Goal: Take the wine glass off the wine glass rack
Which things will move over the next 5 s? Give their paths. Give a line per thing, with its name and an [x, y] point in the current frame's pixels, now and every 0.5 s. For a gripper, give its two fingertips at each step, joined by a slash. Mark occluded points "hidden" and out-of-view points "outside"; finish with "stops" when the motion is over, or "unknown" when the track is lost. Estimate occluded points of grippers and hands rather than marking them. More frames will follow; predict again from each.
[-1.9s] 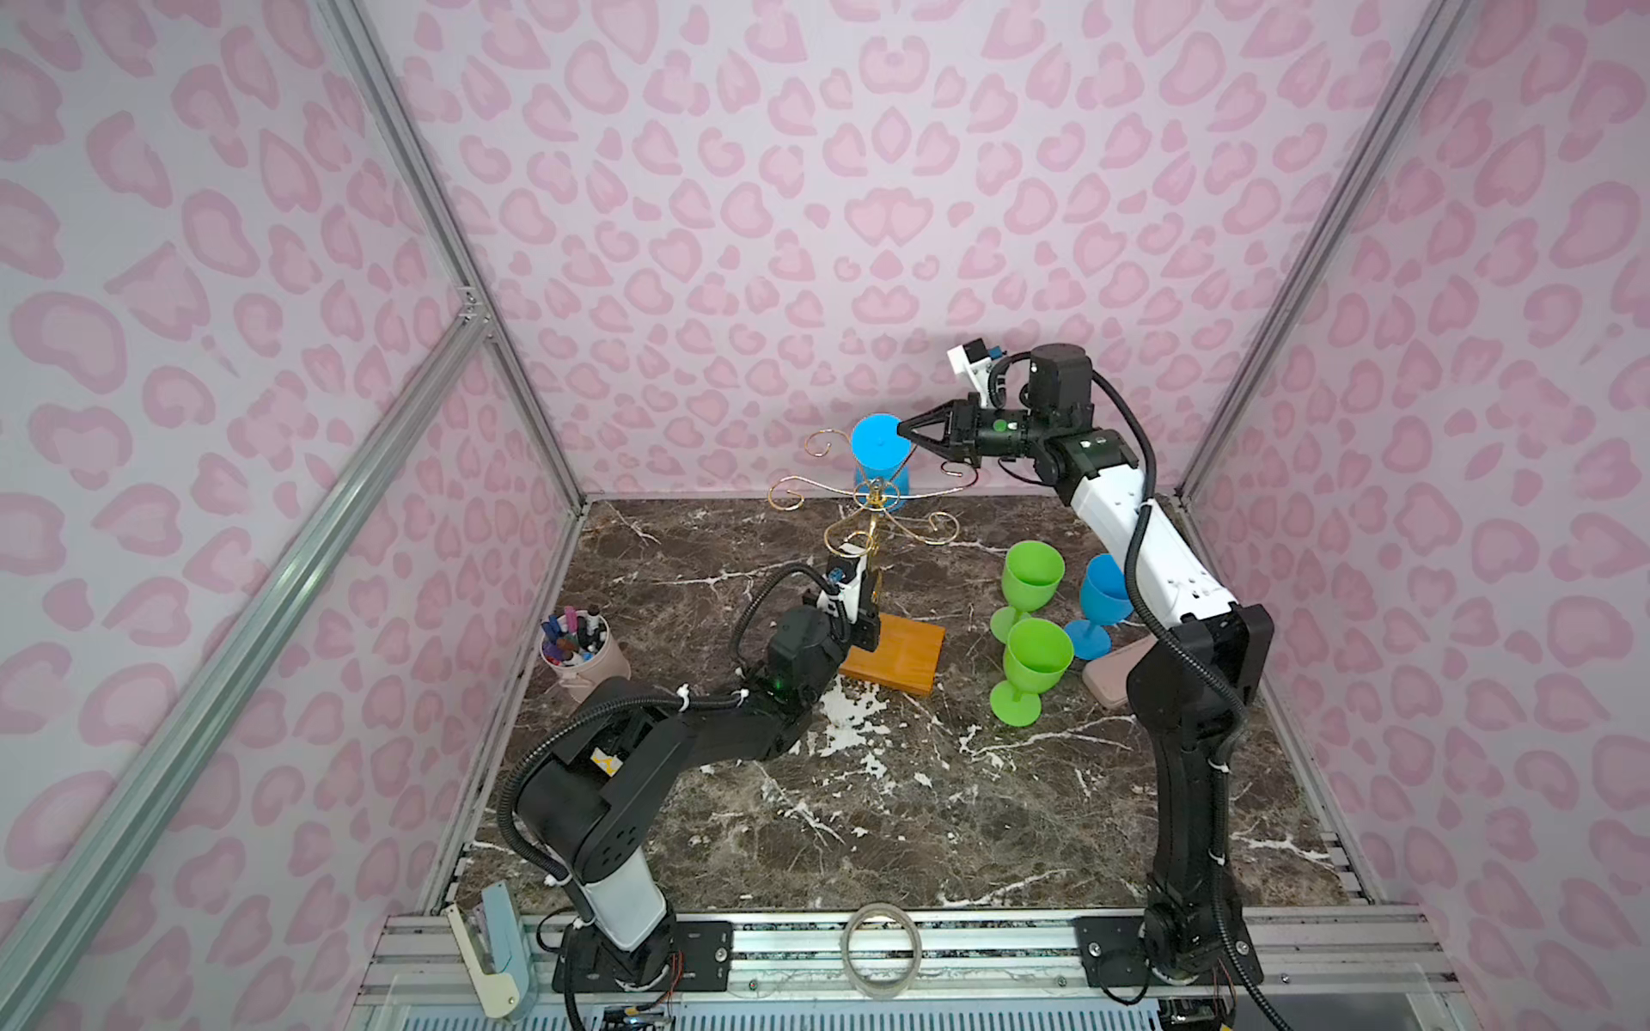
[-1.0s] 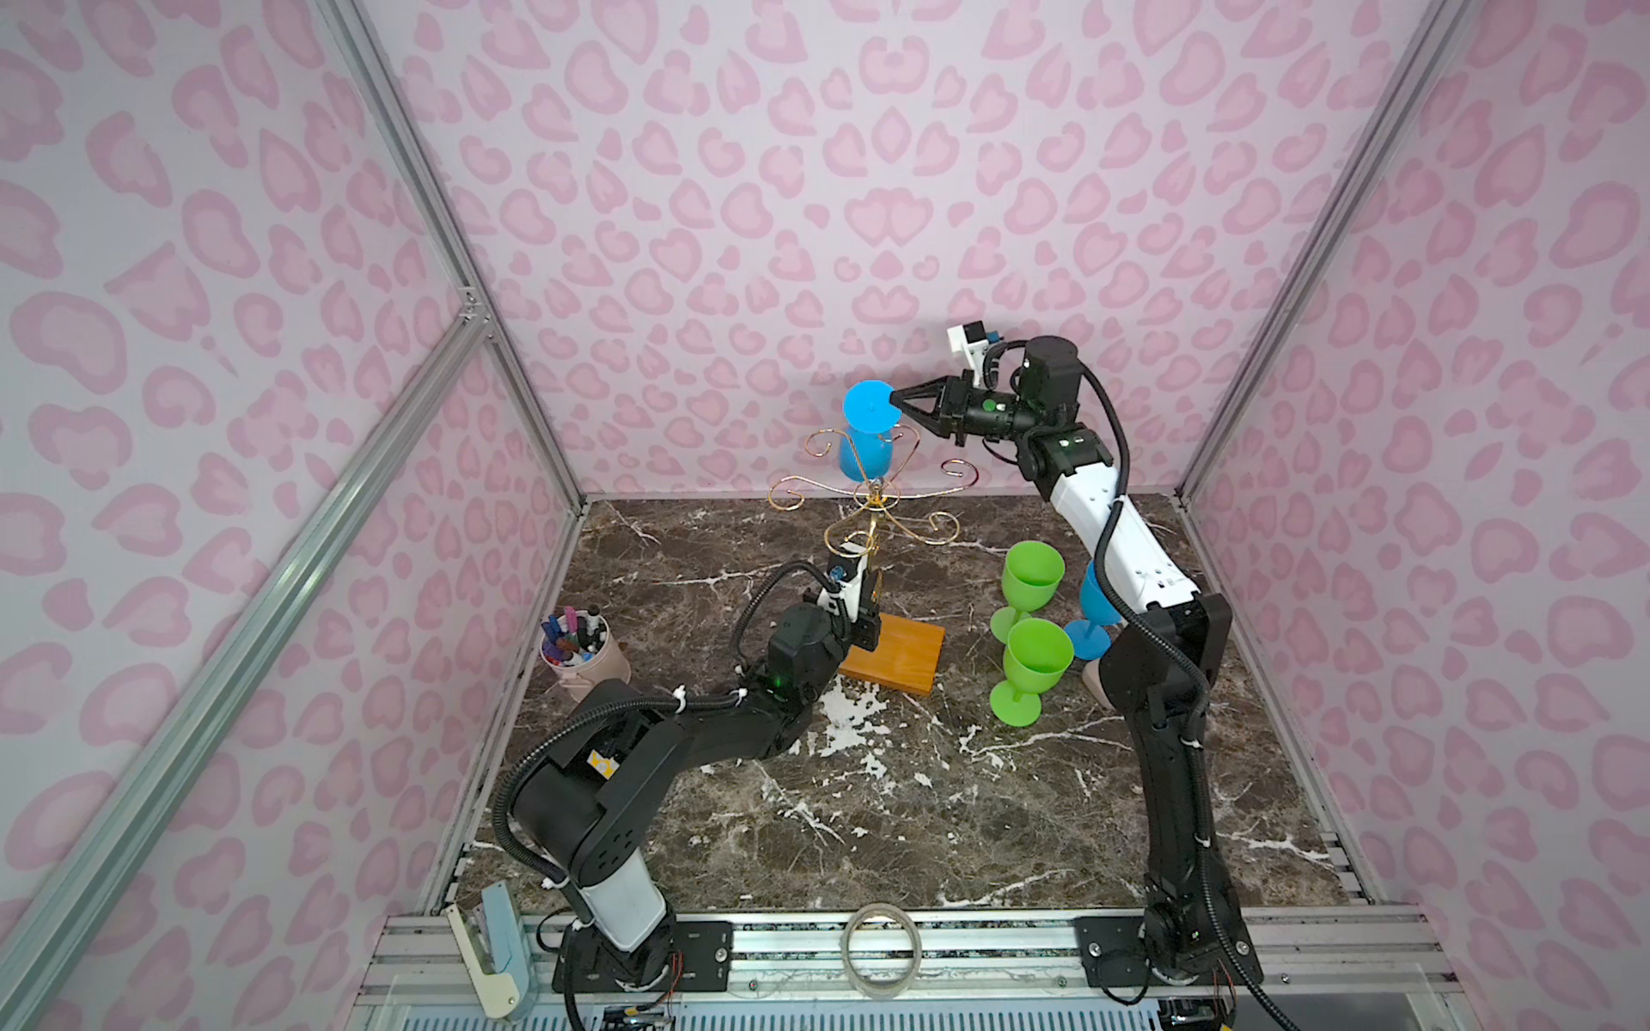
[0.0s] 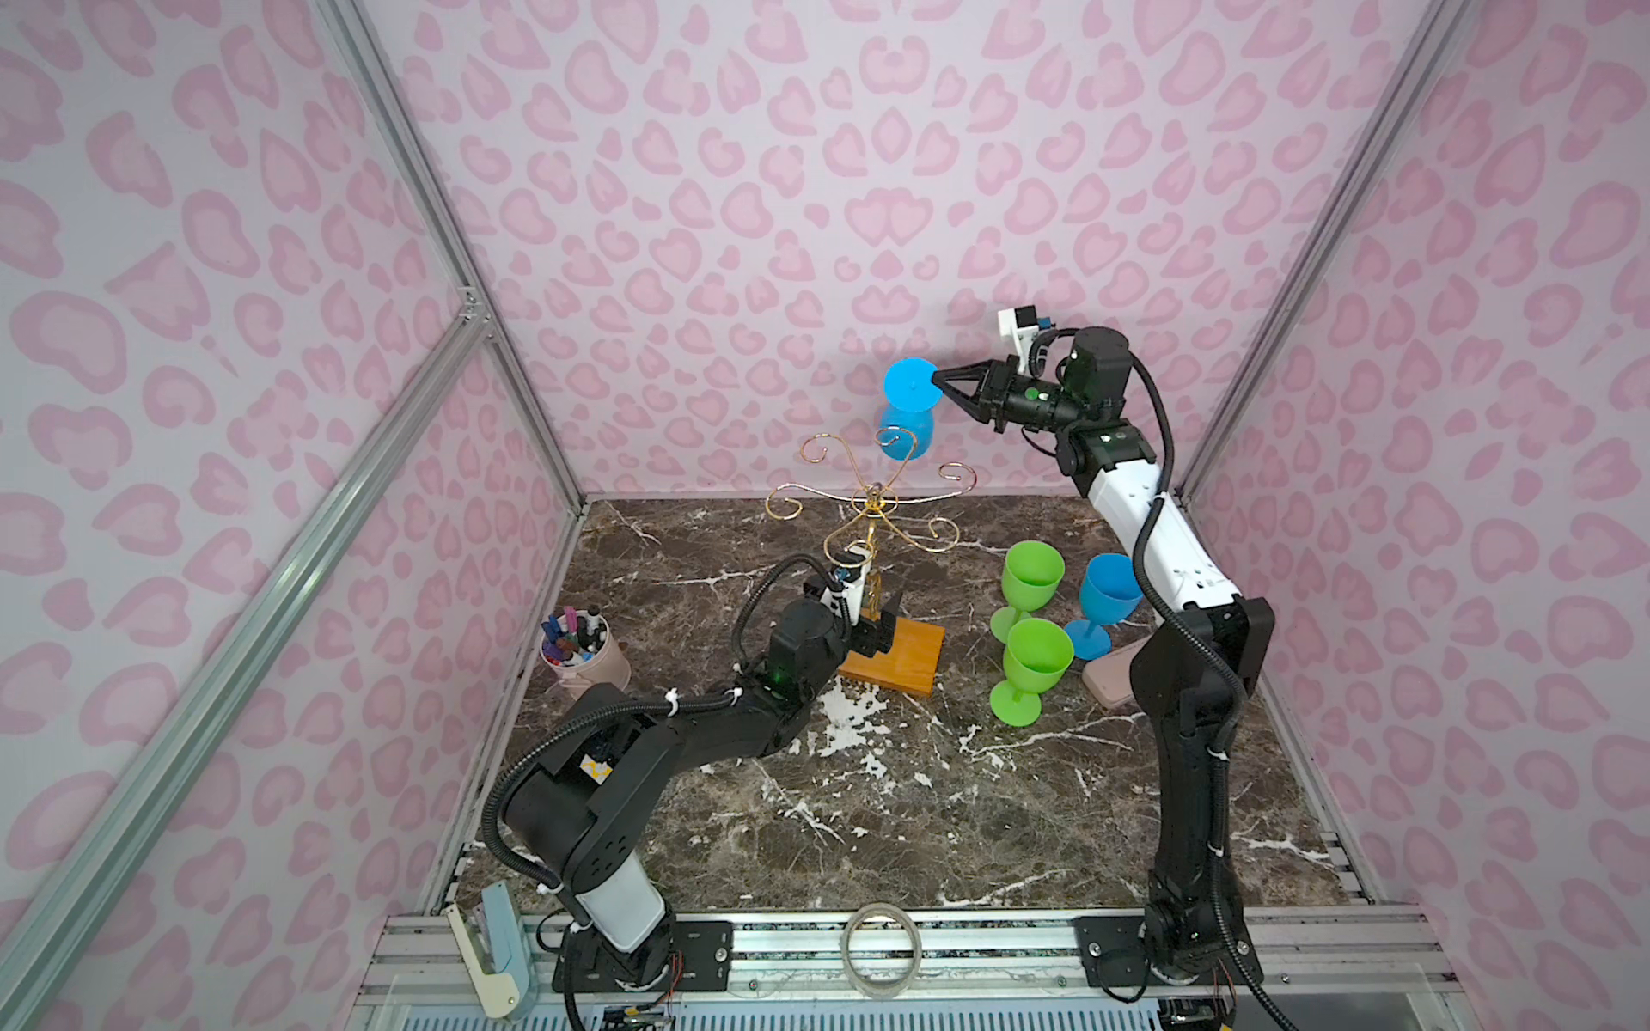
blue plastic wine glass: [907, 410] [931, 411] [958, 414] [998, 423] [1016, 451] [998, 482] [975, 488] [954, 495] [940, 503] [932, 509] [914, 503]
robot's left gripper: [850, 569]/[902, 591] [838, 575]/[898, 601] [817, 585]/[879, 611] [760, 593]/[828, 618] [743, 565]/[792, 583] [841, 519]/[838, 511] [906, 533]/[902, 529] [926, 538]/[922, 536] [935, 547]/[933, 545] [930, 549]/[930, 549] [896, 547]/[896, 547]
robot's right gripper: [934, 377]/[934, 378] [956, 380]/[956, 381] [980, 389]/[980, 390] [1015, 401]/[1016, 401] [1038, 435]/[1039, 435] [1024, 470]/[1024, 469] [1004, 493]/[1005, 492] [978, 502]/[979, 501] [956, 511]/[956, 510] [957, 509]/[958, 508] [963, 517]/[975, 500]

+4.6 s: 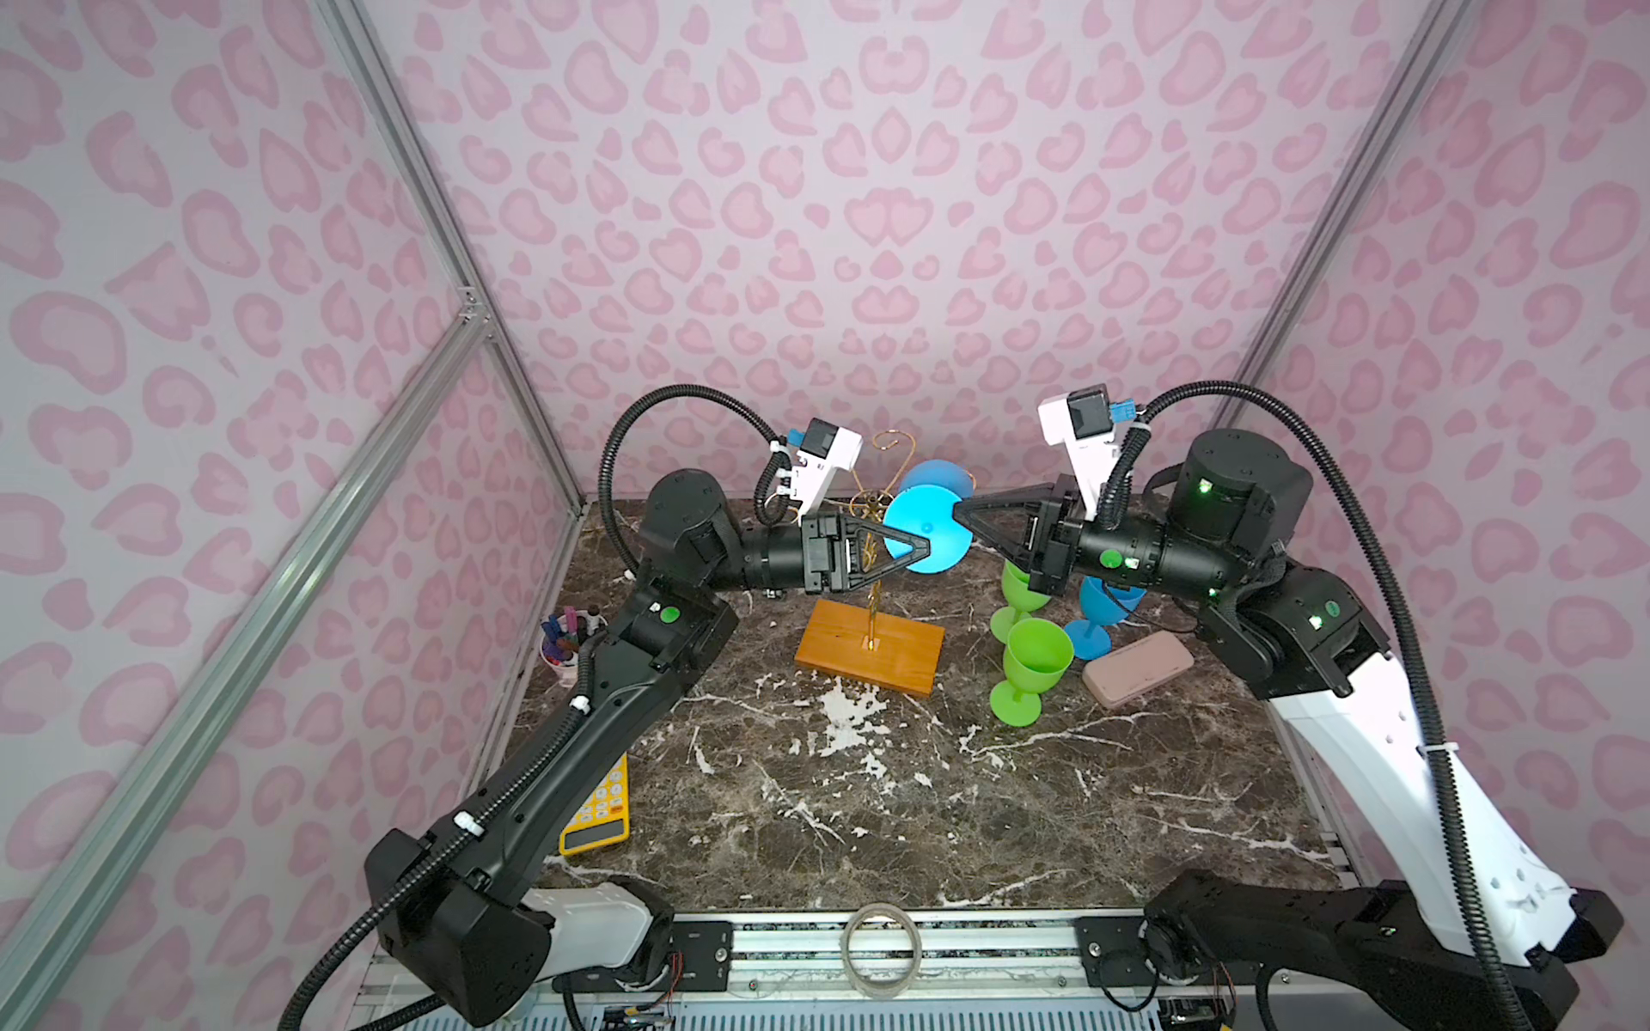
blue plastic wine glass: [931, 510] [909, 501] [888, 491] [895, 469] [895, 461] [895, 464] [898, 466] [902, 463] [916, 457] [933, 446] [957, 440]
robot's left gripper: [928, 549]/[928, 549] [876, 542]/[876, 543] [831, 552]/[828, 554] [838, 526]/[834, 527] [831, 521]/[827, 523] [835, 517]/[831, 519] [836, 513]/[832, 515] [836, 505]/[832, 506] [837, 481]/[831, 482] [856, 476]/[803, 488] [856, 488]/[786, 503]
robot's right gripper: [954, 509]/[955, 509] [980, 515]/[995, 496] [1019, 494]/[1014, 479] [1019, 468]/[1004, 451] [1013, 465]/[995, 447] [984, 472]/[963, 450] [969, 481]/[948, 459] [973, 503]/[955, 483] [978, 497]/[973, 490] [987, 491]/[985, 490] [1011, 475]/[1010, 473]

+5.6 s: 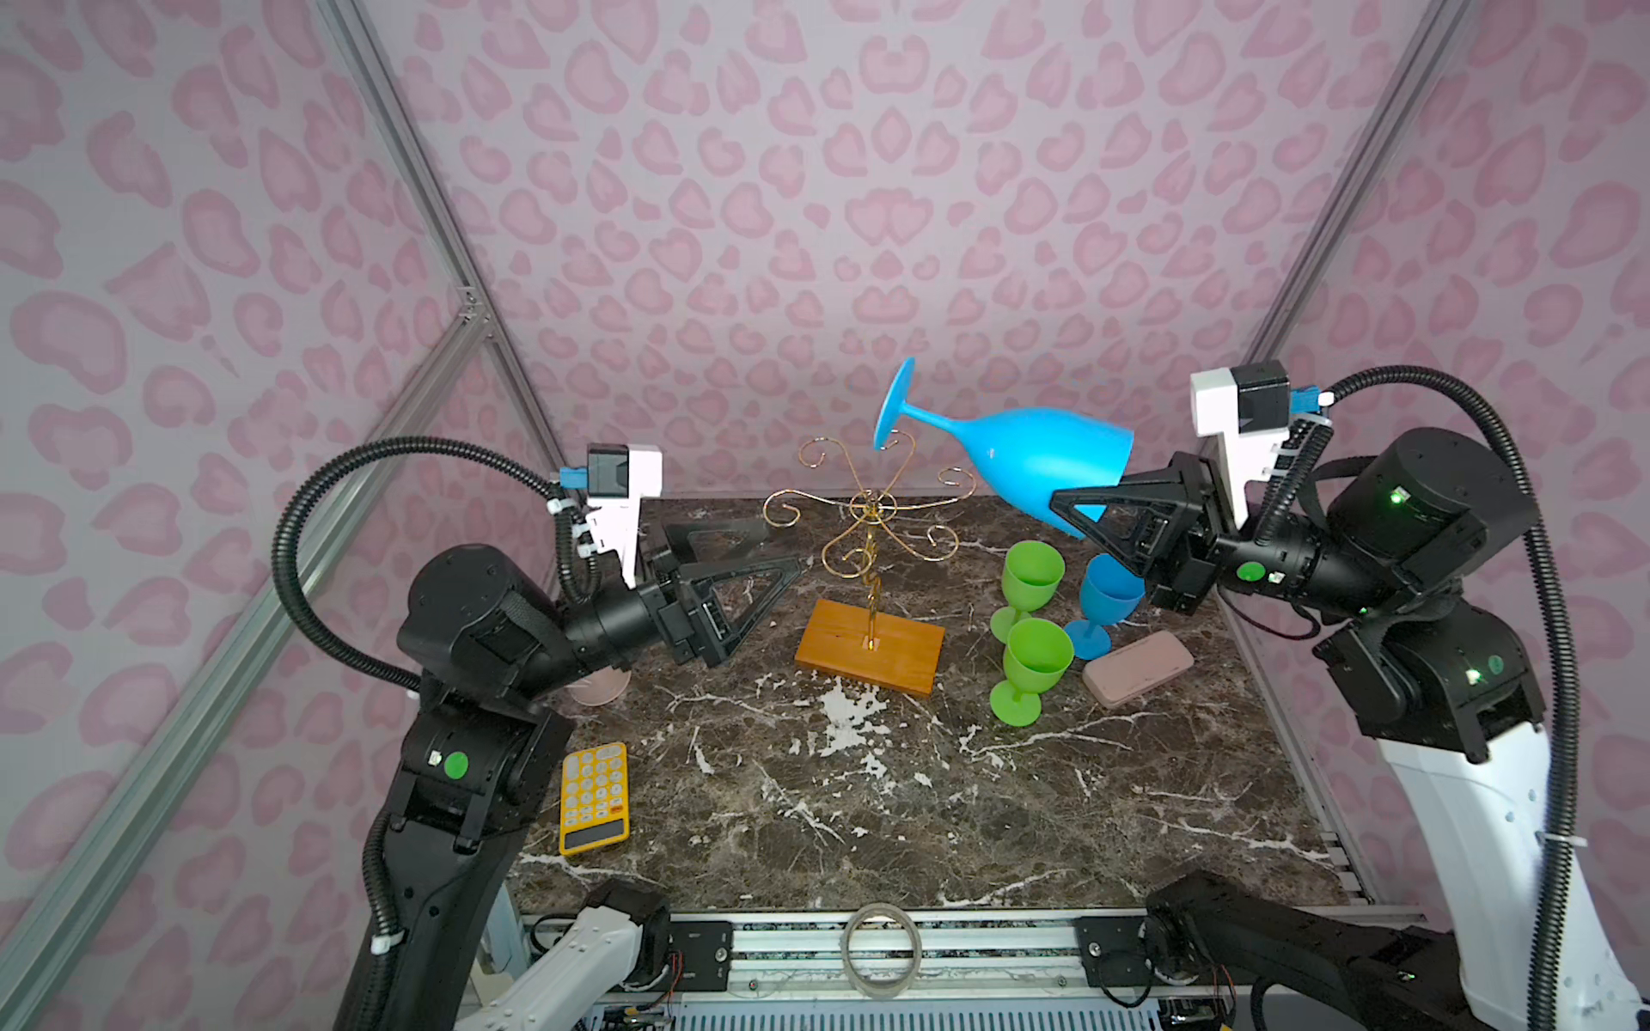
blue plastic wine glass: [1016, 454] [987, 658] [972, 742] [980, 735] [970, 727] stops
robot's left gripper: [765, 524]/[796, 561] [661, 536]/[733, 561] [647, 536]/[723, 558] [650, 544]/[726, 567] [653, 546]/[728, 569] [653, 546]/[728, 568] [653, 547]/[728, 568] [644, 558]/[722, 572] [649, 597]/[725, 600] [653, 636]/[724, 637] [626, 643]/[694, 635]
robot's right gripper: [1051, 497]/[1051, 496] [1020, 711]/[1020, 709] [1002, 778]/[1003, 776] [975, 740]/[976, 738] [957, 733]/[957, 731] [951, 735]/[952, 733] [946, 727]/[955, 715] [986, 643]/[1051, 604] [1080, 596]/[1158, 591] [1086, 638]/[1159, 639] [1083, 643]/[1153, 644]

